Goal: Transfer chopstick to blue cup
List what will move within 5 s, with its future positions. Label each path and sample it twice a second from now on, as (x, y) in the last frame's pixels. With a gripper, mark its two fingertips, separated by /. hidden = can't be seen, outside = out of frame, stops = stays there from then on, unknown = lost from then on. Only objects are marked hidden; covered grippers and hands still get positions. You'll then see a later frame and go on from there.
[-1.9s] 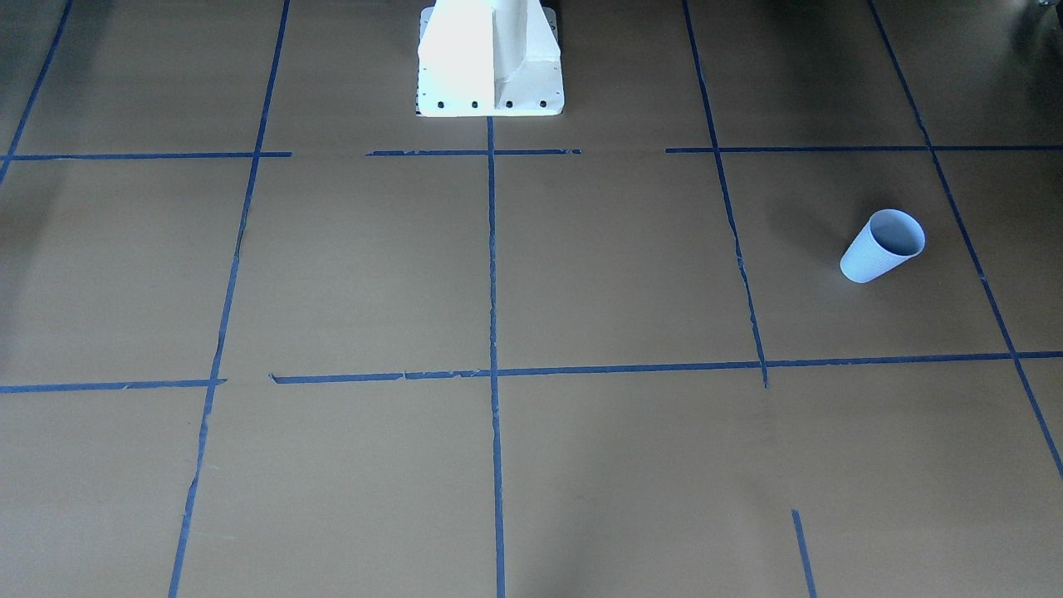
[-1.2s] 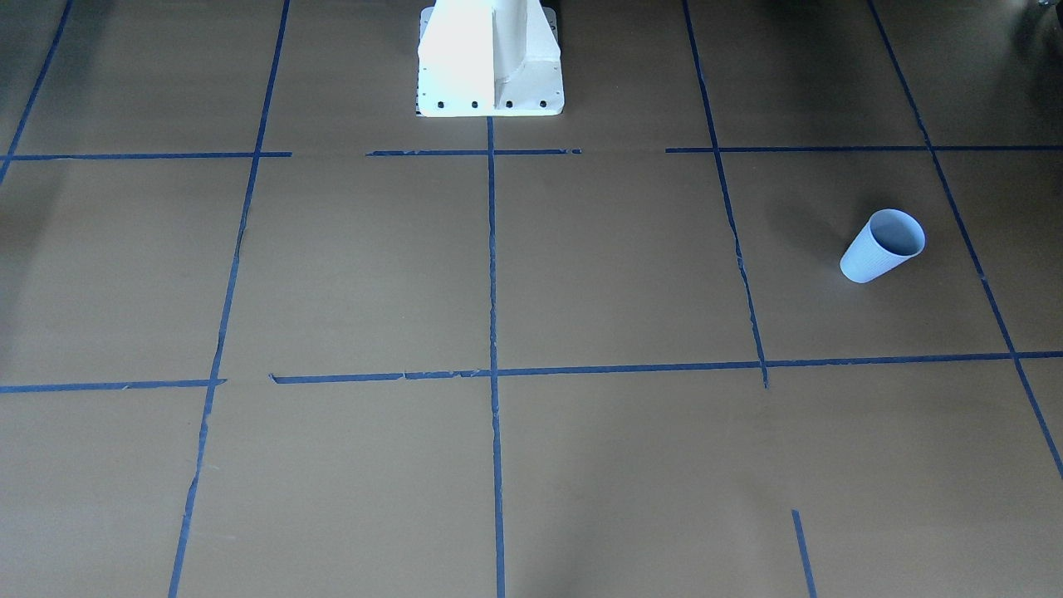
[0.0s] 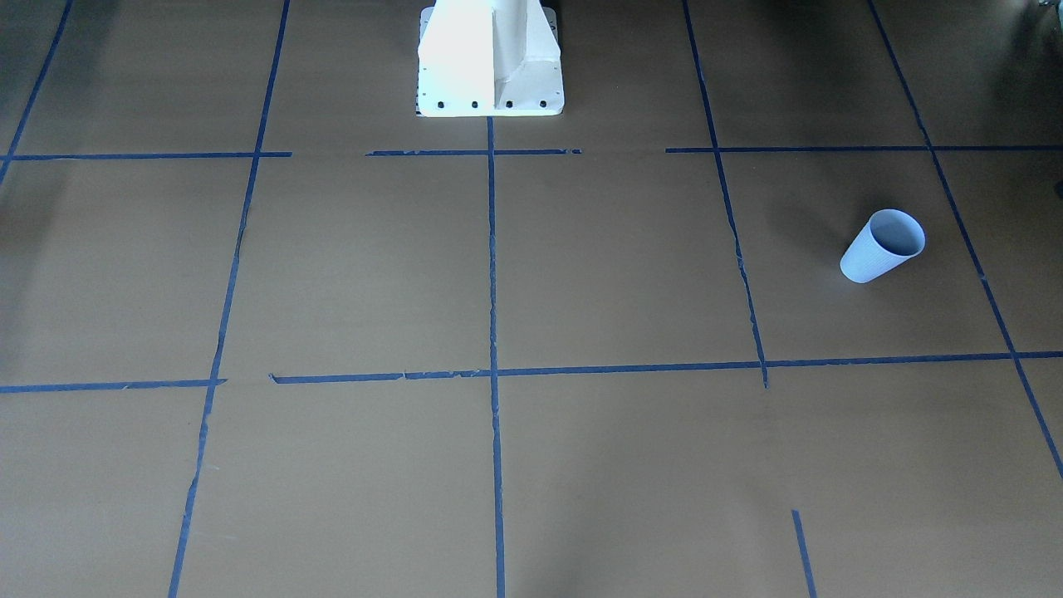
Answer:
light blue cup: (882, 246) (882, 246) (882, 246) (882, 246) (876, 233) (867, 214) (808, 205) (691, 208) (573, 210) (508, 231) (491, 243)
robot's left gripper: outside (1010, 212)/(956, 216) (954, 228)/(904, 234) (934, 229)/(885, 234) (915, 232)/(886, 235) (894, 225)/(892, 226) (857, 188)/(855, 188) (680, 175)/(678, 176) (553, 209)/(550, 209) (518, 231)/(515, 232) (512, 233)/(510, 234)

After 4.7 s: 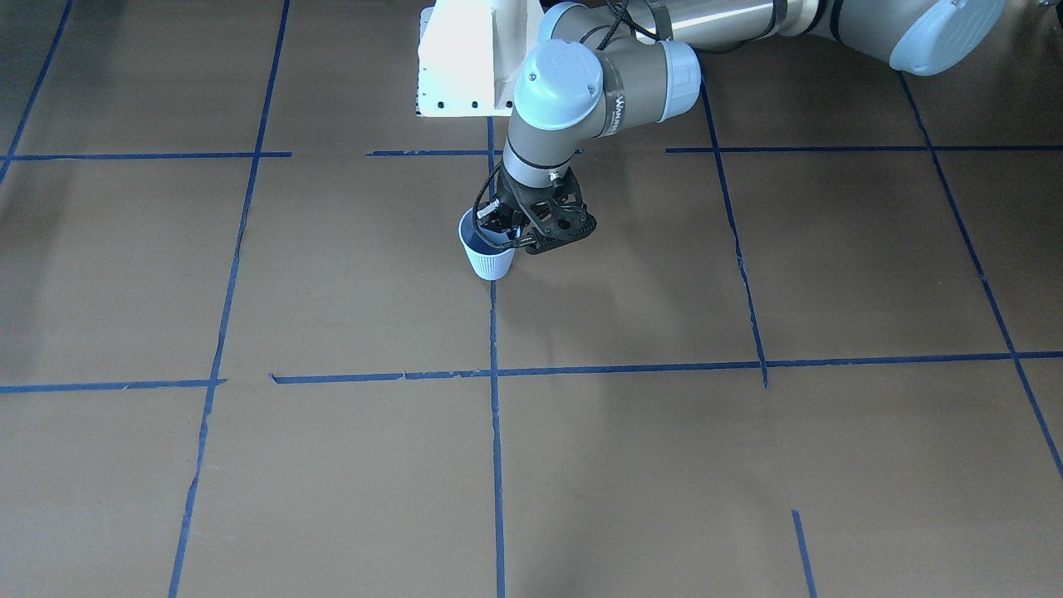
robot's left gripper: (514, 232)/(511, 233) (514, 234)/(511, 235) (533, 229)/(491, 240) (573, 187)/(515, 201) (653, 159)/(591, 170) (670, 161)/(608, 172) (669, 160)/(606, 171) stops

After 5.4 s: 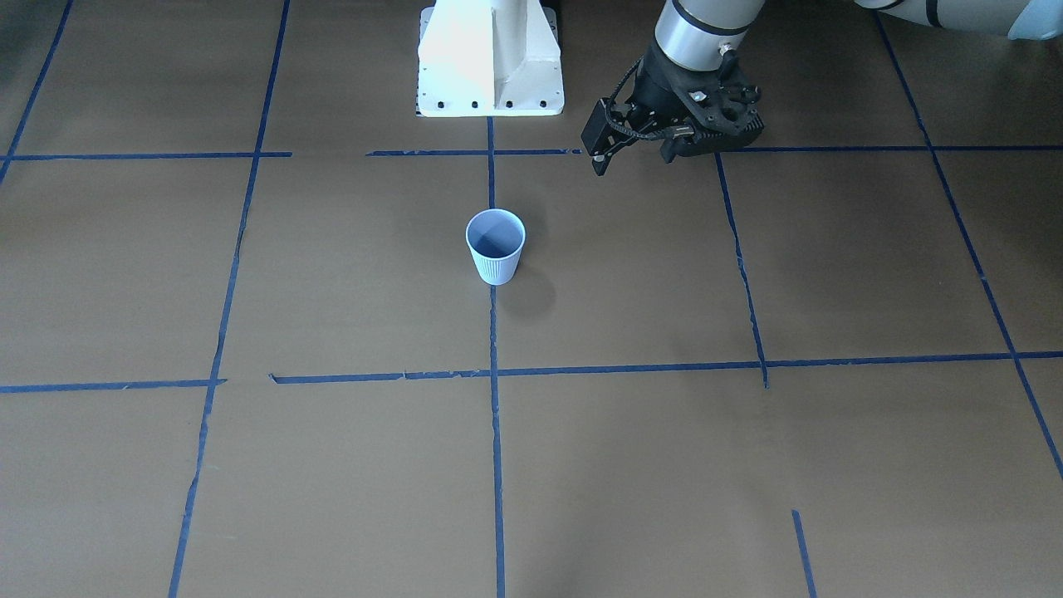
pink chopstick: hidden hidden hidden hidden hidden hidden (116, 188) (274, 194) (449, 201) (469, 224) (483, 248)
robot's left gripper: (661, 158)/(599, 170) (658, 158)/(596, 169) (657, 158)/(595, 169) (657, 156)/(595, 167) (659, 157)/(597, 167) (692, 162)/(630, 170) (794, 189)/(727, 192) (923, 203)/(849, 201) (992, 202)/(915, 197) stops
robot's right gripper: outside outside outside outside outside outside (56, 181)/(45, 181) (310, 177)/(300, 178) (446, 186)/(437, 187) (488, 202)/(480, 203) (504, 197)/(484, 199)

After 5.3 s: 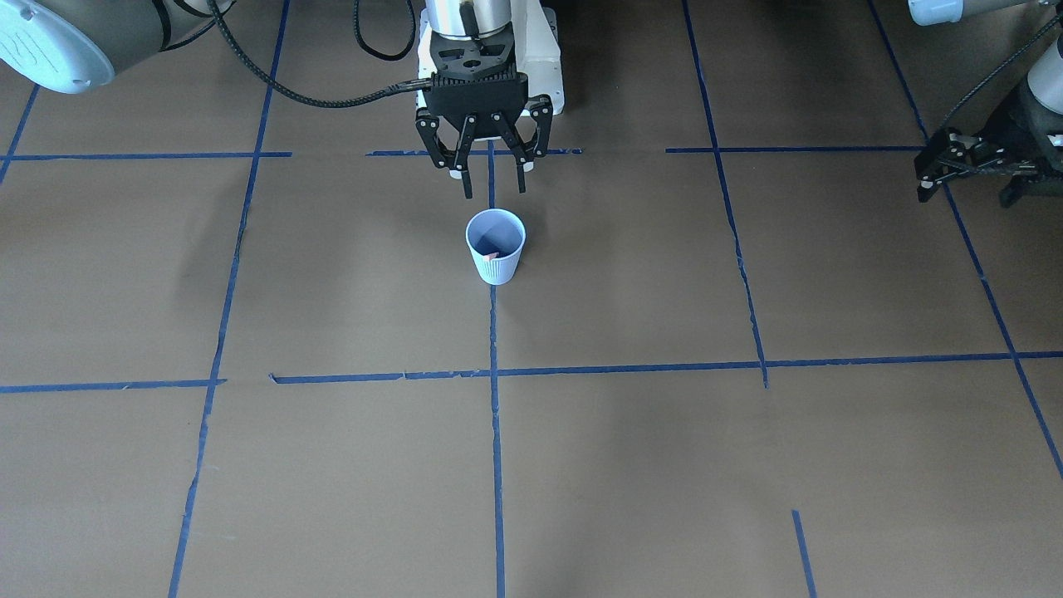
robot's left gripper: (998, 201)/(922, 196) (1011, 198)/(938, 193) outside/(1024, 188) outside outside outside outside outside outside stops
robot's right gripper: (518, 190)/(474, 195) (450, 180)/(372, 188) (195, 215)/(106, 227) outside outside outside outside outside outside outside outside

